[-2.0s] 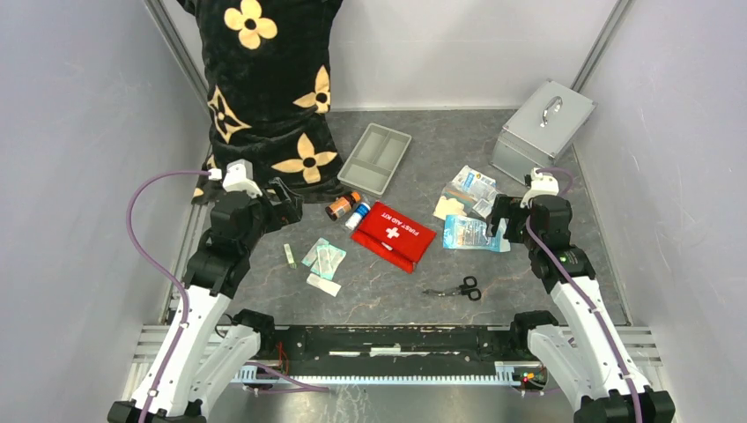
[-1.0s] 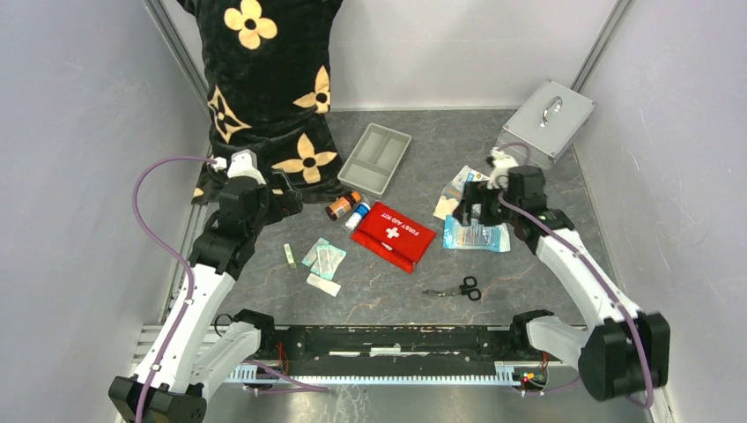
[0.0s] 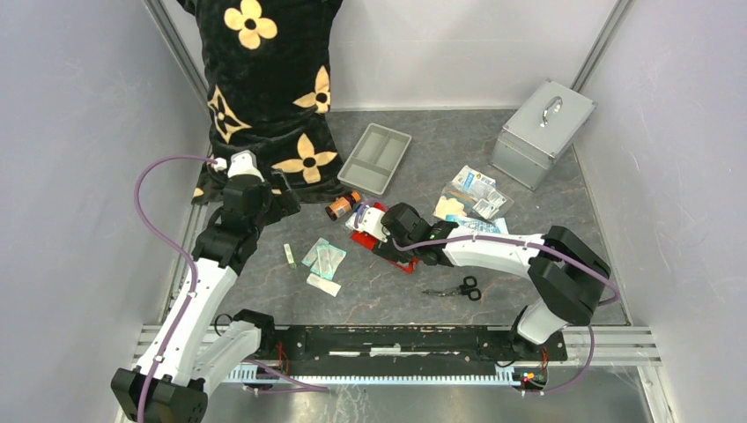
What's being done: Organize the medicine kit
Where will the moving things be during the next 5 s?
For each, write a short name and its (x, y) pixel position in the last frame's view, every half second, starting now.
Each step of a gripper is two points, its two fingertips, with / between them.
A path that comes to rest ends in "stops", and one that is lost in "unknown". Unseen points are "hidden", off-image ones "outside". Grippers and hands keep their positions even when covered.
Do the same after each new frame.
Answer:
robot's right gripper: (397, 251)/(406, 228) (397, 253)/(407, 229) (398, 251)/(406, 231) (402, 240)/(403, 239) (401, 237)/(403, 232) (404, 226)/(420, 206) (464, 163)/(497, 165) (524, 99)/(554, 113) (545, 106)/(570, 117) (547, 111)/(558, 114) (545, 109)/(546, 109)

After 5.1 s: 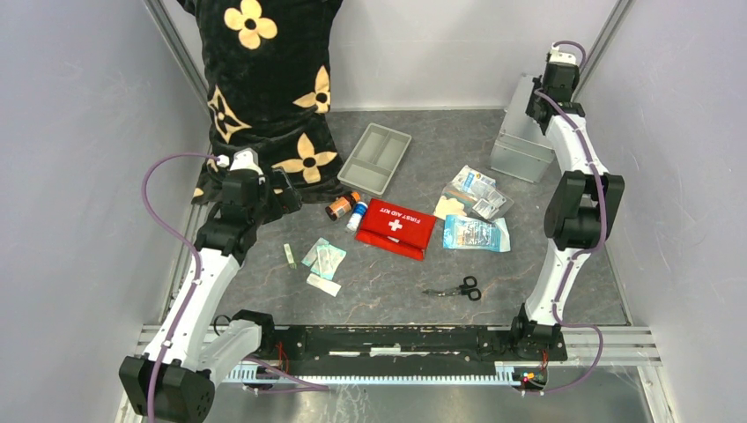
grey metal case: (533, 129) (515, 131) (496, 133) (482, 134) (490, 134) (496, 133) stops
clear bag of wipes: (477, 193) (472, 199) (467, 204) (463, 209) stops
beige plaster pad: (449, 209) (446, 217) (443, 225) (440, 231) stops
robot's left gripper: (267, 206)/(297, 195) (270, 207)/(300, 196) (278, 204)/(307, 195) (289, 197)/(317, 190) (290, 197)/(318, 190) (290, 197)/(317, 190) (289, 196)/(317, 191) (288, 196)/(316, 191) (287, 198)/(315, 194) (283, 200)/(312, 195) (279, 203)/(309, 197)
robot's right gripper: (536, 107)/(537, 107) (498, 114)/(499, 114) (489, 107)/(490, 107) (520, 106)/(521, 107) (534, 113)/(534, 114) (542, 121)/(540, 127) (552, 127)/(550, 142) (559, 143)/(560, 160) (566, 167)/(572, 185) (562, 145)/(582, 160) (460, 146)/(482, 146)

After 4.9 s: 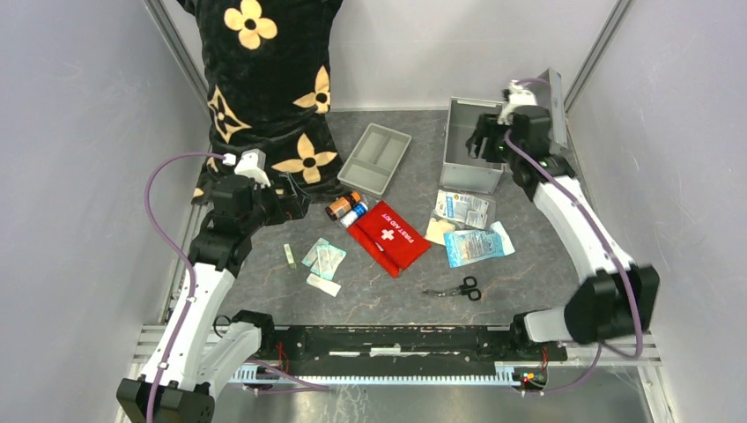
grey metal case: (500, 133) (500, 133) (500, 133) (497, 132) (492, 129) (484, 129) stops
robot's left gripper: (280, 202)/(309, 197) (279, 205)/(308, 200) (279, 205)/(308, 200) (279, 205)/(309, 200) (279, 205)/(309, 200) (280, 205)/(309, 200) (274, 209)/(303, 200) (273, 220)/(300, 208) (272, 220)/(299, 208) (274, 222)/(301, 210) (291, 221)/(314, 211)
robot's right gripper: (469, 142)/(491, 144) (445, 140)/(462, 139) (446, 139)/(452, 139) (448, 141)/(449, 141) (449, 153)/(449, 152) (450, 165)/(461, 154) (427, 176)/(447, 161) (396, 255)/(411, 232) (390, 260)/(404, 240) (397, 250)/(397, 250) (390, 241)/(390, 241)

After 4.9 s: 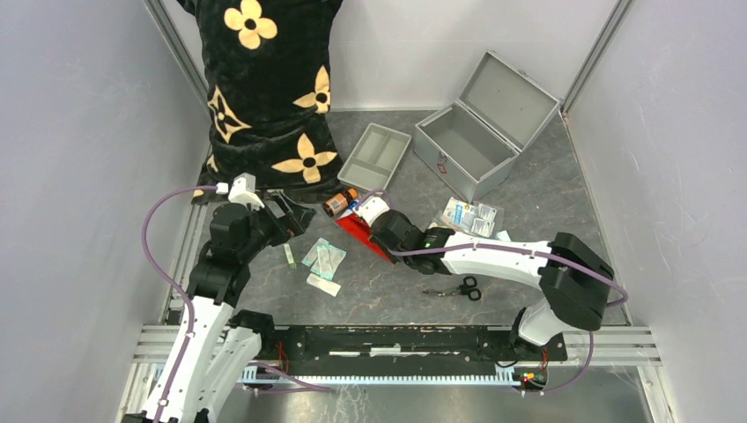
red first aid pouch: (379, 230) (387, 233) (385, 232) (383, 232) (383, 223) (364, 189) (295, 205) (260, 218) (257, 221) stops
robot's left gripper: (290, 221)/(314, 211) (333, 237)/(355, 229) (354, 237)/(375, 228) (364, 237)/(375, 231) (376, 221)/(376, 221) (362, 185)/(362, 185) (285, 189)/(285, 189) (249, 210)/(249, 210) (249, 217)/(249, 217) stops
robot's right gripper: (390, 241)/(390, 241) (400, 243)/(400, 243) (397, 241)/(397, 241) (396, 242)/(396, 242) (396, 242)/(396, 242) (401, 223)/(415, 217) (377, 239)/(392, 233) (325, 261)/(338, 253) (319, 262)/(329, 256) (304, 260)/(308, 256) (301, 256)/(301, 256)

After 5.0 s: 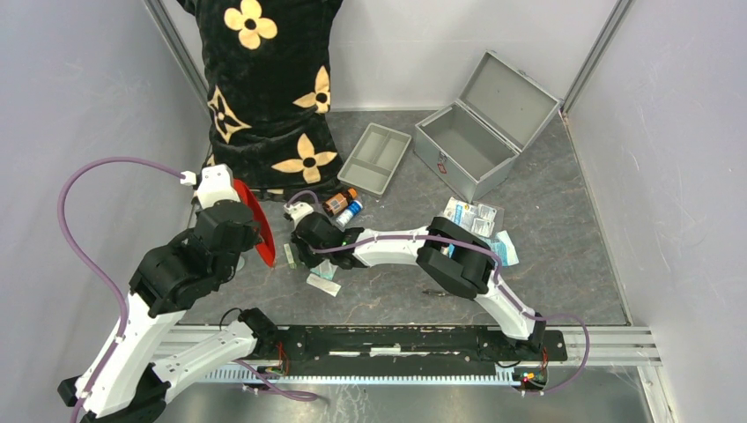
red first aid pouch: (254, 222) (259, 222) (266, 222) (264, 221) (262, 221) (280, 222) (301, 225) (319, 232) (322, 232) stops
white bandage strip: (323, 284) (323, 284) (323, 284) (323, 284) hidden hidden (378, 274) (377, 257) (349, 233) (330, 230) (327, 232)
wide green plaster packet: (327, 262) hidden hidden (351, 243) stops
robot's left gripper: (248, 218)/(248, 218) (252, 217)/(252, 217) (259, 217)/(259, 217) (256, 217)/(256, 217) (255, 217)/(255, 217) (256, 217)/(256, 217) (305, 221)/(305, 221) (314, 229)/(314, 229) stops
robot's right gripper: (302, 256)/(302, 256) (341, 262)/(341, 262) (342, 268)/(344, 265) (316, 290)/(323, 277) (321, 288)/(328, 274) (344, 285)/(348, 279) (385, 276)/(389, 272) (382, 258)/(386, 256) (354, 240)/(357, 240) (328, 232)/(330, 232) (326, 234)/(329, 234)

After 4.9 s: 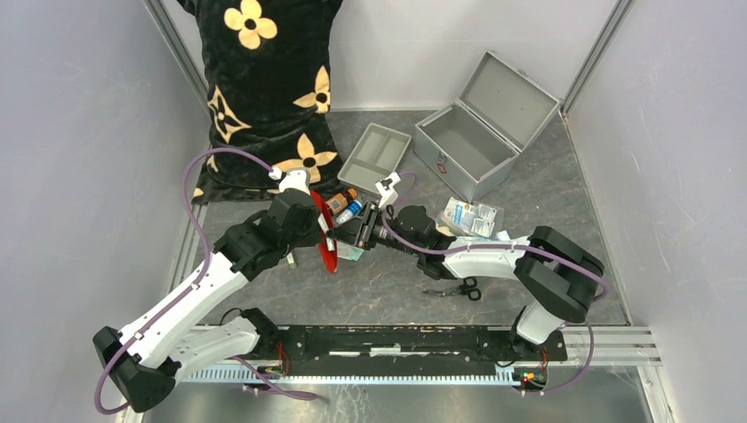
red first aid pouch: (324, 233) (326, 234) (327, 235) (317, 234) (299, 231) (299, 231) (299, 231) (300, 232) (304, 235) (314, 239) (322, 240)
narrow green plaster packet: (341, 251) (341, 251) (341, 251) (341, 251) (341, 251) (341, 251) (340, 251) (342, 251) (348, 245) (351, 238) (365, 272)
robot's left gripper: (319, 227)/(319, 227) (319, 228)/(319, 228) (319, 229)/(319, 229) (307, 230)/(307, 230) (289, 226)/(289, 226) (290, 226)/(290, 226) (290, 226)/(290, 226) (290, 228)/(290, 228) (294, 231)/(294, 231) (305, 235)/(305, 235) (315, 235)/(315, 235)
robot's right gripper: (327, 233)/(330, 234) (323, 234)/(331, 235) (326, 226)/(337, 224) (345, 218)/(358, 212) (346, 237)/(356, 228) (347, 250)/(357, 242) (348, 251)/(354, 247) (353, 252)/(353, 252) (355, 232)/(355, 232) (355, 222)/(355, 222) (349, 218)/(349, 218)

